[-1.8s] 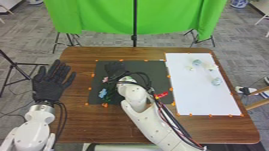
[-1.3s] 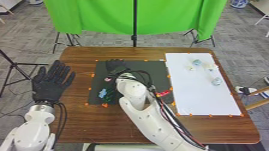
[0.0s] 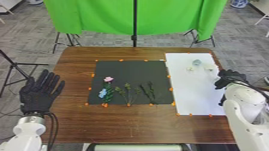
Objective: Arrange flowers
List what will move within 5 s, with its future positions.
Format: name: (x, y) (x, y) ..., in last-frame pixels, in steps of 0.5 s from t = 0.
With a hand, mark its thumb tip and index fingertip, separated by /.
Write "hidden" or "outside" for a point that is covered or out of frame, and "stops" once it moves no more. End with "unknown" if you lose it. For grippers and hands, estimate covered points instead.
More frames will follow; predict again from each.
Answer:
pale blue rose: (216, 81) hidden (191, 73) (144, 71) hidden hidden hidden hidden hidden (120, 85) (120, 85)
left robot hand: (63, 82)/(58, 76) (68, 86)/(63, 80) (67, 87)/(61, 81) (70, 85)/(65, 79) (73, 82)/(68, 77) (75, 81)/(70, 75) (76, 80)/(70, 75) (76, 79)/(71, 75) (77, 79)/(71, 75) (75, 81)/(69, 75) (74, 82)/(68, 76)
right robot hand: (216, 88)/(216, 83) (211, 89)/(214, 80) (191, 77)/(189, 72) (142, 74)/(139, 69) (121, 80)/(119, 72) (116, 84)/(114, 71) (115, 84)/(113, 71) (115, 84)/(114, 71) (116, 84)/(115, 71) (143, 60)/(144, 50) (160, 62)/(163, 53)

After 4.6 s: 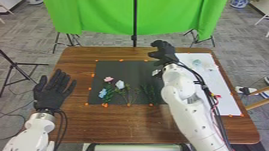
small white daisy: (190, 68) hidden hidden hidden (140, 76) (134, 83) (130, 89) stops
right robot hand: (149, 55)/(152, 44) (163, 64)/(165, 55) (177, 74)/(179, 66) (183, 79)/(182, 73) (157, 78)/(155, 73) (134, 85)/(133, 80) (129, 89)/(129, 82) (131, 86)/(133, 78) (153, 74)/(154, 68) (207, 60)/(205, 54) (209, 68)/(207, 62)

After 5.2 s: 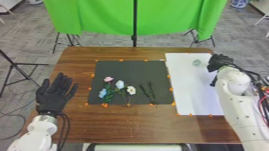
large white carnation: (211, 67) (197, 62) (178, 64) (152, 76) (145, 81) (143, 85) stops
round teal flower: (197, 62) hidden hidden (197, 62) (197, 62) (197, 62) (198, 64) (198, 65) (194, 69) (181, 77) (167, 86)
right robot hand: (209, 71)/(208, 66) (195, 66)/(194, 59) (177, 68)/(176, 59) (153, 80)/(150, 69) (147, 84)/(143, 73) (146, 86)/(140, 75) (167, 81)/(162, 70) (188, 76)/(184, 65) (195, 76)/(192, 64) (182, 82)/(178, 71) (168, 89)/(164, 78)

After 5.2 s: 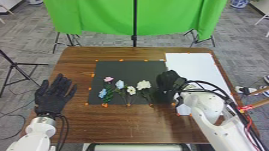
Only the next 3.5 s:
left robot hand: (76, 85)/(71, 80) (76, 86)/(71, 81) (76, 84)/(71, 78) (65, 73)/(60, 66) (55, 70)/(49, 65) (49, 71)/(41, 67) (53, 69)/(46, 64) (53, 72)/(45, 68)
right robot hand: (162, 91)/(158, 81) (158, 91)/(156, 81) (156, 80)/(158, 69) (198, 47)/(198, 31) (190, 49)/(198, 33) (185, 50)/(195, 36) (188, 52)/(195, 41) (190, 53)/(196, 44)

